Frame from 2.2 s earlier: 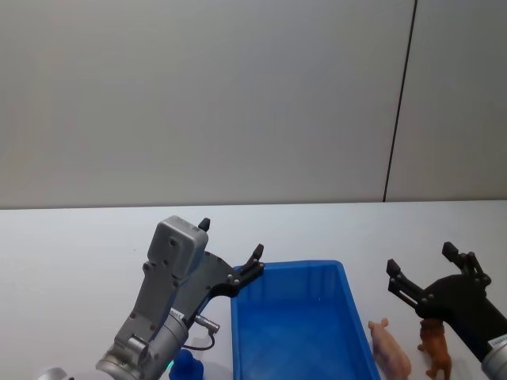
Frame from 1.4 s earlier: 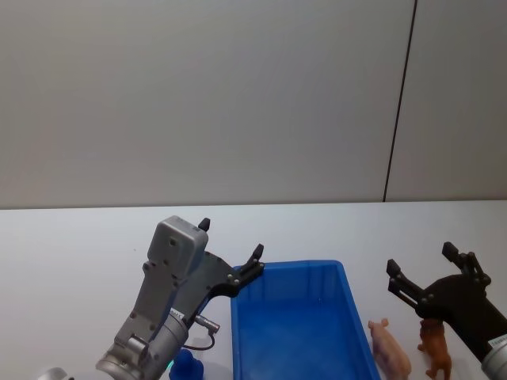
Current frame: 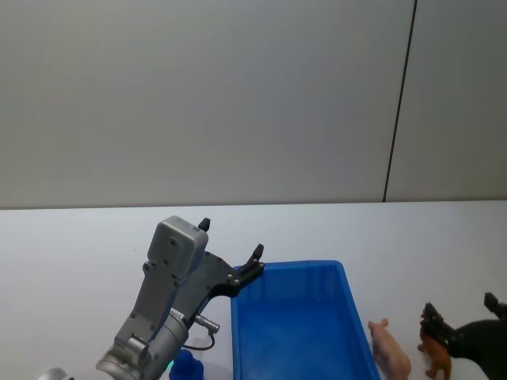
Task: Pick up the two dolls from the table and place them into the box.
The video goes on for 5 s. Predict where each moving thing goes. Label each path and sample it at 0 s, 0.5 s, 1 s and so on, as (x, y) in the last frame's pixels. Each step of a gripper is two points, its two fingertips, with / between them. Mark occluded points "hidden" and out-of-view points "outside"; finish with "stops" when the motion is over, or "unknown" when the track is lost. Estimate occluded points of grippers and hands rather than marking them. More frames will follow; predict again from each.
brown toy lion: (435, 344) (435, 344) (437, 342) (437, 336) (424, 312) (385, 284) (340, 305) (295, 325) (268, 338) stops
robot's right gripper: (429, 310)/(485, 299) (425, 338)/(478, 327) (424, 355)/(466, 346) (433, 360)/(451, 356) (422, 331)/(438, 327) (381, 298)/(396, 292) (320, 299)/(345, 284) (313, 304)/(357, 279) (354, 309)/(403, 289) (375, 334)/(426, 317) (381, 357)/(431, 340)

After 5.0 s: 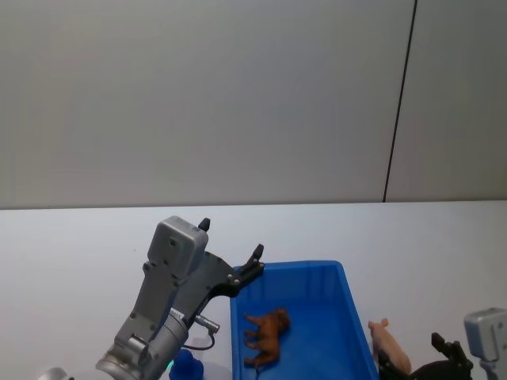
pink toy pig: (390, 351) (390, 351) (392, 349) (390, 326) (364, 285) (336, 298) (309, 324) (282, 351) stops
robot's left gripper: (206, 221)/(257, 246) (206, 221)/(257, 246) (206, 221)/(257, 246) (206, 221)/(257, 246) (206, 221)/(257, 246) (206, 221)/(257, 246) (206, 221)/(257, 246) (205, 222)/(256, 247) (187, 241)/(238, 263) (164, 279)/(215, 297) (151, 312)/(202, 328)
robot's right gripper: (381, 357)/(431, 340) (381, 369)/(422, 354) (391, 368)/(410, 361) (391, 349)/(410, 342) (368, 307)/(387, 298) (332, 293)/(361, 280) (338, 293)/(387, 275) (381, 294)/(433, 283) (397, 295)/(451, 286) (402, 296)/(456, 288) (404, 296)/(457, 288)

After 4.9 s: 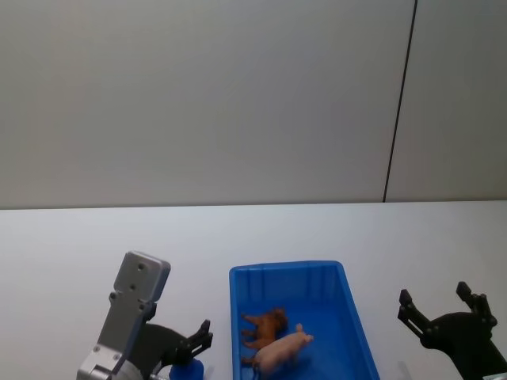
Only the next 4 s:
round blue toy: (186, 368) (186, 368) (186, 368) (185, 367) (184, 357) (194, 312) (231, 275) (267, 325) (259, 347)
robot's left gripper: (152, 307)/(203, 324) (151, 324)/(202, 341) (161, 338)/(207, 355) (171, 348)/(196, 357) (175, 341)/(188, 346) (187, 297)/(197, 301) (228, 259)/(234, 263) (258, 242)/(280, 257) (260, 231)/(304, 263)

